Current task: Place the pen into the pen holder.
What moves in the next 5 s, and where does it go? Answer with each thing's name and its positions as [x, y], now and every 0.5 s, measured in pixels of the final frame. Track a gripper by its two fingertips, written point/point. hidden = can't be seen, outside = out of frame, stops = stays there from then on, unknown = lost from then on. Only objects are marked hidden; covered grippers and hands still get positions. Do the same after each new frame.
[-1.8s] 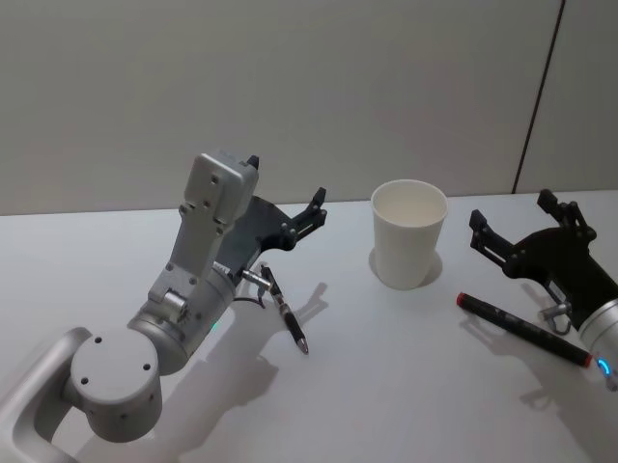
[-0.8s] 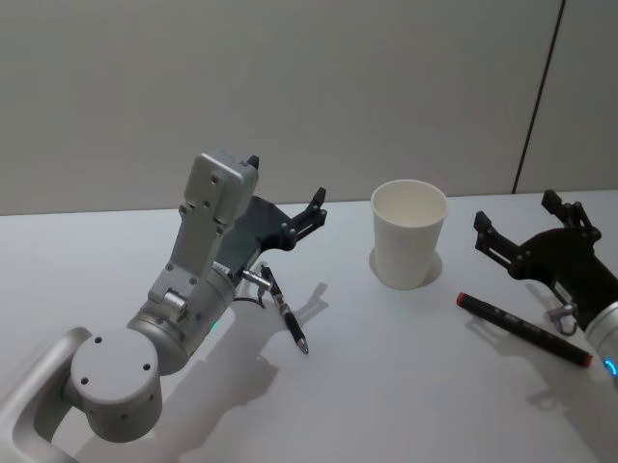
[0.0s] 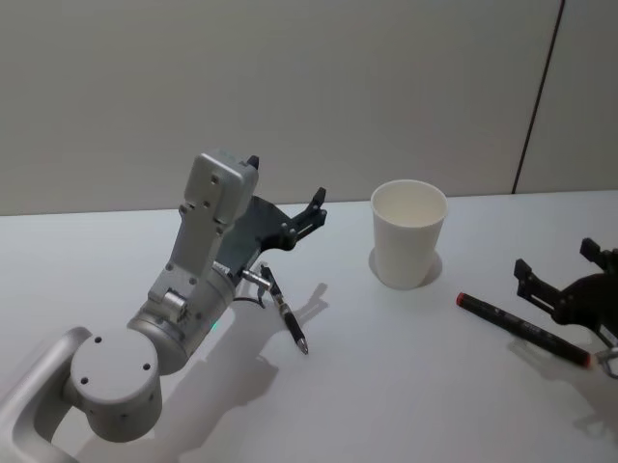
right gripper: [520, 262]/[587, 243] [525, 296]/[590, 275] [507, 319]/[567, 294] [495, 326]/[553, 302] [489, 327]/[543, 305] [489, 327]/[537, 307] [489, 326]/[533, 308] [489, 324]/[528, 308] [491, 322]/[524, 308] [493, 321]/[521, 308] [496, 320]/[518, 308]

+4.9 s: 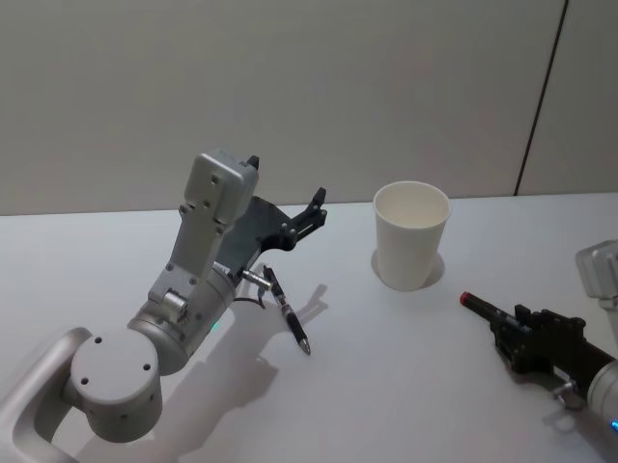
black marker with red ends: [524, 333] [523, 333] [519, 326] [521, 308] [528, 250] [534, 163] [493, 145] [455, 130] [428, 129] [400, 128] [386, 137]
right gripper: [495, 320]/[519, 309] [499, 317]/[517, 308] [498, 308]/[513, 298] [500, 288]/[515, 280] [512, 231]/[528, 222] [521, 143]/[540, 134] [482, 125]/[500, 116] [444, 111]/[462, 101] [416, 111]/[433, 101] [388, 111]/[405, 101] [373, 121]/[389, 110]

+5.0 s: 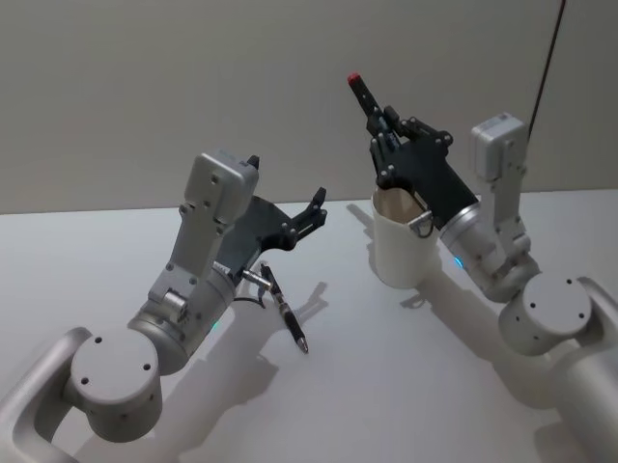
black marker with red ends: [386, 137] [382, 163] [391, 207] stops
left gripper: [254, 159]/[322, 191] [254, 159]/[322, 191] [254, 159]/[322, 191] [254, 159]/[322, 191] [254, 159]/[322, 191] [254, 159]/[322, 191] [254, 159]/[322, 191] [254, 159]/[322, 191] [254, 159]/[322, 191] [248, 169]/[317, 199] [232, 192]/[302, 221]
right gripper: [373, 121]/[389, 110] [368, 141]/[387, 116] [351, 135]/[398, 111] [364, 131]/[423, 104] [398, 124]/[462, 102] [419, 141]/[483, 121] [449, 171]/[515, 152] [470, 203]/[539, 182] [476, 214]/[545, 194] stops

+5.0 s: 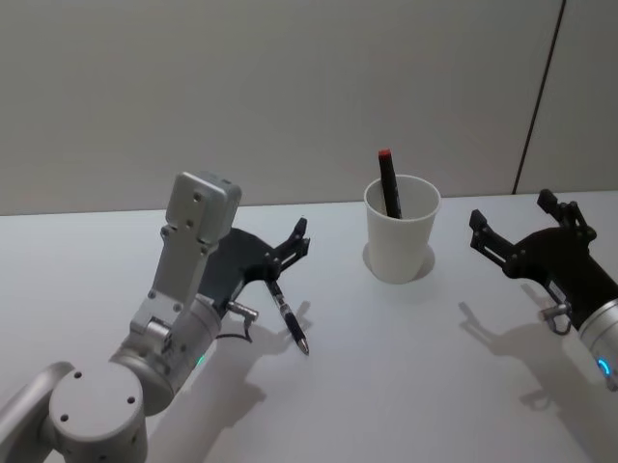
left gripper: [232, 192]/[302, 221] [243, 222]/[312, 248] [254, 252]/[322, 275] [263, 277]/[330, 298] [267, 285]/[330, 303] [267, 290]/[326, 306] [265, 294]/[319, 307] [265, 295]/[318, 308] [266, 296]/[315, 307] [267, 297]/[311, 307] [269, 298]/[308, 307]

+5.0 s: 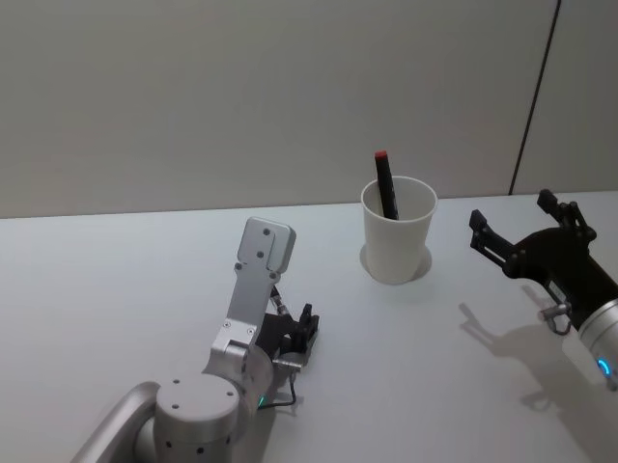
black and silver ballpoint pen: [285, 309] [285, 309] [283, 310] [290, 306] [285, 285] [274, 248] [263, 196] [280, 160] [320, 153] [366, 171] [399, 200]
left gripper: [269, 298]/[308, 307] [270, 298]/[304, 306] [273, 299]/[299, 305] [280, 300]/[296, 304] [274, 283]/[289, 286] [262, 251]/[277, 254] [249, 204]/[265, 208] [263, 171]/[279, 175] [297, 165]/[314, 171] [339, 184]/[355, 192] [370, 211]/[386, 221]

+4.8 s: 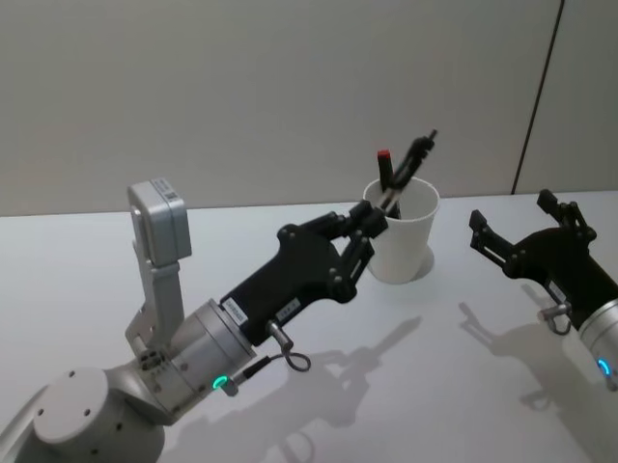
black and silver ballpoint pen: [393, 193] [407, 212] [415, 222] stops
left gripper: [364, 205]/[380, 214] [380, 222]/[395, 232] [389, 231]/[402, 241] stops
right gripper: [476, 214]/[545, 194] [476, 214]/[545, 194] [476, 214]/[545, 194] [474, 214]/[542, 193] [474, 214]/[538, 198] [476, 214]/[536, 205] [476, 240]/[525, 236] [471, 234]/[511, 239] [471, 216]/[500, 233] [464, 198]/[487, 223] [447, 181]/[469, 208]

